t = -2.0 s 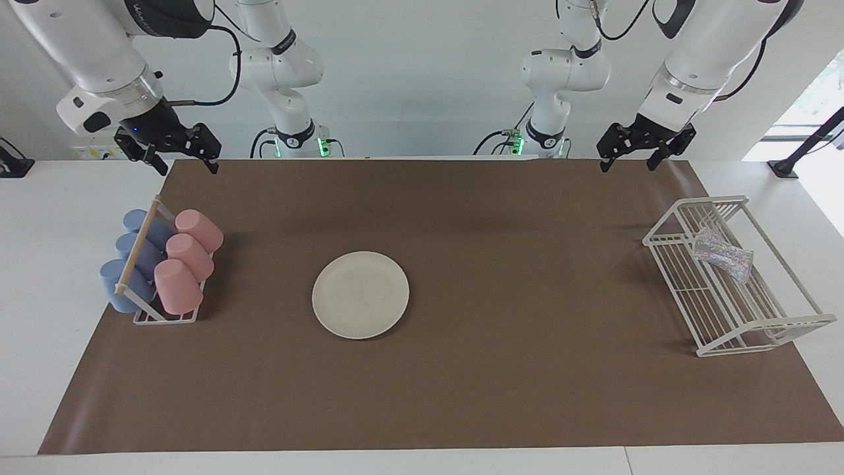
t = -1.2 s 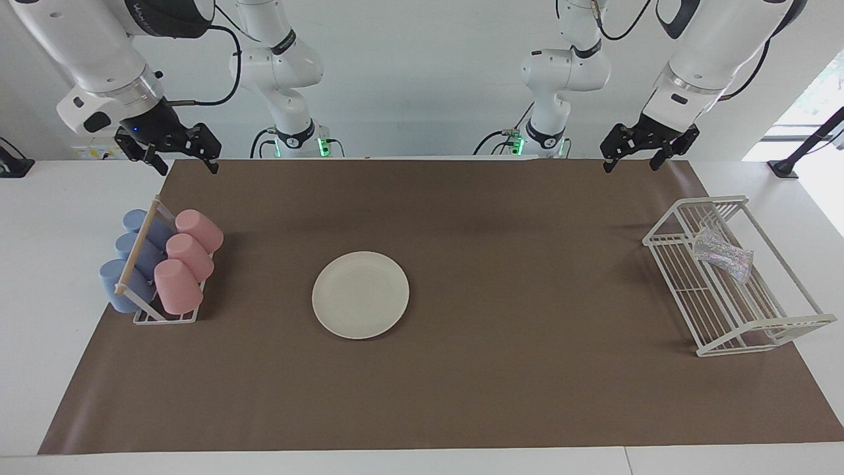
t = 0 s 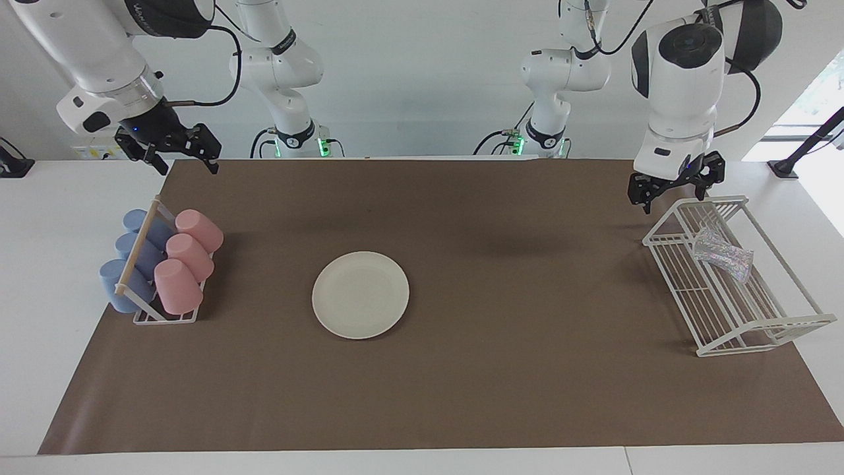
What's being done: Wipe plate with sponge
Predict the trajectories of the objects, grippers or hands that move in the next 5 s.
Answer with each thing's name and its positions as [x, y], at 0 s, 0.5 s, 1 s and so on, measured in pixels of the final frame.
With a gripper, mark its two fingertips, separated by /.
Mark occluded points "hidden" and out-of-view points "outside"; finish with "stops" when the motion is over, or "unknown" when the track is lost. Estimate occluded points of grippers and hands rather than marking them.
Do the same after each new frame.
silver mesh sponge: [723, 256] [723, 256] [723, 256] [723, 256] [723, 256] [725, 257] [726, 259] [741, 260] [726, 250] [671, 240] [590, 227]
robot's left gripper: [651, 210]/[700, 197] [678, 253]/[727, 237] [682, 260]/[726, 243] [674, 249]/[714, 231] [686, 251]/[726, 232] [703, 247]/[710, 244] [708, 247]/[710, 246] [724, 246]/[726, 246] [718, 233]/[720, 233] [666, 217]/[667, 216] [589, 208]/[590, 208]
robot's right gripper: [166, 172]/[214, 171] [167, 171]/[214, 171] [167, 171]/[214, 171] [167, 171]/[214, 171] [169, 171]/[216, 171] [169, 171]/[216, 171] [170, 171]/[216, 172] [171, 169]/[216, 172] [172, 168]/[216, 173] [189, 155]/[222, 174] [226, 140]/[243, 171]

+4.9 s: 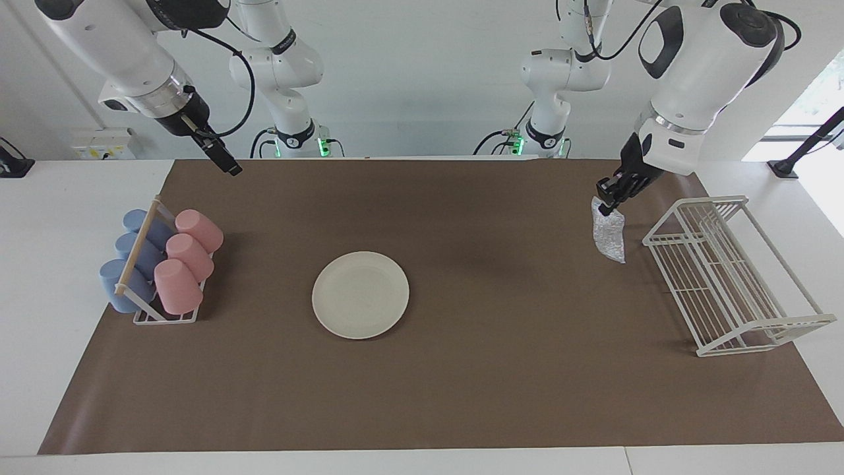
silver mesh sponge: [608, 231] [536, 213] [476, 197] [439, 183] [428, 172] [428, 165] [427, 161] [428, 161] [428, 161] [428, 161] [410, 192]
robot's left gripper: [606, 211]/[607, 211] [542, 198]/[542, 198] [487, 177]/[488, 178] [454, 168]/[454, 168] [443, 155]/[443, 155] [447, 150]/[447, 151] [447, 146]/[447, 147] [447, 144]/[447, 144] [448, 144]/[448, 145] [448, 144]/[450, 148] [473, 149]/[483, 164]
robot's right gripper: [215, 143]/[237, 171] [270, 131]/[282, 166] [286, 133]/[295, 169] [342, 134]/[341, 168] [392, 139]/[392, 168] [416, 147]/[418, 173] [420, 147]/[420, 173] [425, 151]/[423, 172] [429, 160]/[429, 164] [429, 161]/[428, 164] [408, 182]/[409, 184]

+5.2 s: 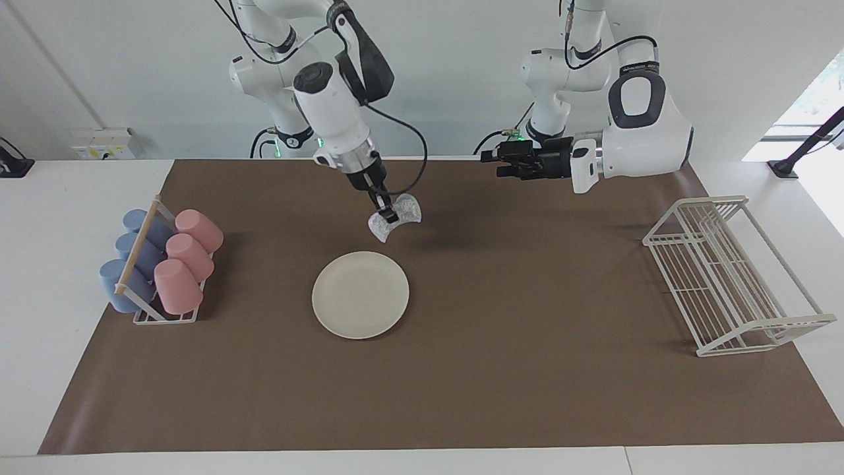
silver mesh sponge: [394, 218] [376, 261] [370, 274] [342, 287] [378, 280] [350, 291] [353, 290] [386, 278] [392, 257] [393, 191] [426, 162]
robot's left gripper: [484, 158]/[499, 172] [513, 187]/[539, 195] [544, 201]/[577, 206] [550, 201]/[585, 205] [550, 202]/[585, 205] [550, 202]/[585, 206] [550, 203]/[585, 206] [550, 203]/[585, 206] [550, 203]/[585, 206] [524, 193]/[549, 199] [515, 172]/[523, 181]
robot's right gripper: [392, 220]/[393, 223] [371, 263]/[372, 265] [369, 279]/[370, 281] [339, 290]/[340, 292] [376, 282]/[377, 285] [349, 294]/[350, 296] [351, 294]/[352, 296] [382, 285]/[383, 287] [389, 264]/[390, 267] [386, 182]/[386, 185] [425, 160]/[426, 163]

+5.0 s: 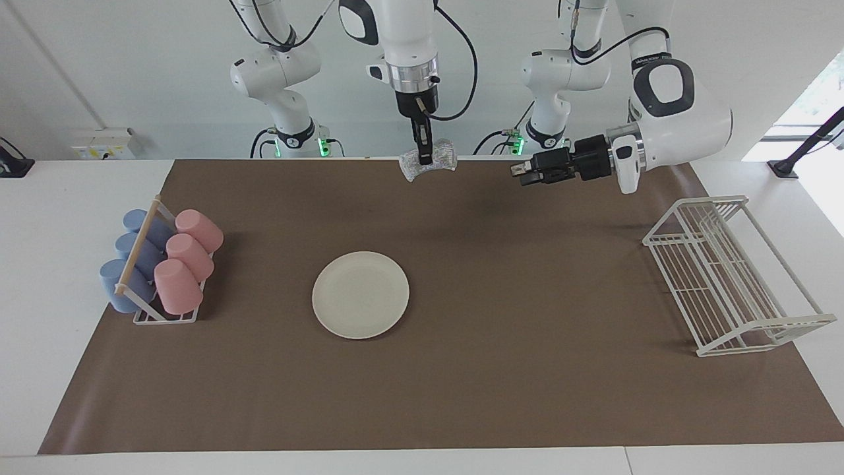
silver mesh sponge: [427, 161] [427, 172] [427, 172] [427, 172] [425, 172] [430, 177] [454, 192] [494, 215] [559, 233] [643, 241] [680, 245]
robot's left gripper: [514, 171]/[522, 181] [458, 162]/[470, 171] [447, 158]/[459, 172] [442, 162]/[444, 165] [442, 162]/[443, 163] [445, 164]/[445, 165] [463, 180]/[464, 181] [507, 203]/[508, 203] [567, 220]/[568, 220] [641, 222]/[643, 222] [725, 218]/[727, 217]
robot's right gripper: [426, 161]/[426, 163] [425, 172]/[425, 175] [425, 172]/[425, 175] [424, 172]/[425, 175] [418, 169]/[420, 176] [356, 153]/[371, 179] [275, 160]/[303, 183] [242, 168]/[280, 183] [200, 186]/[246, 191] [166, 179]/[215, 180] [163, 183]/[211, 183]

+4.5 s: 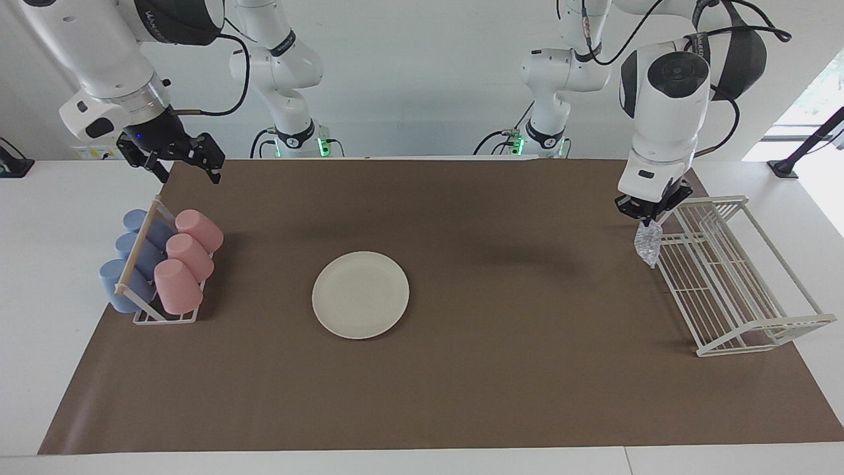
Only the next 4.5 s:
silver mesh sponge: [649, 241] [683, 245] [717, 248] [723, 255] stops
robot's left gripper: [647, 222]/[649, 222] [728, 219]/[730, 218] [725, 237]/[727, 236] [709, 248]/[711, 247] [694, 261]/[717, 240] [680, 267]/[715, 238] [667, 261]/[705, 234] [634, 224]/[668, 200] [607, 184]/[648, 172] [592, 153]/[635, 151]

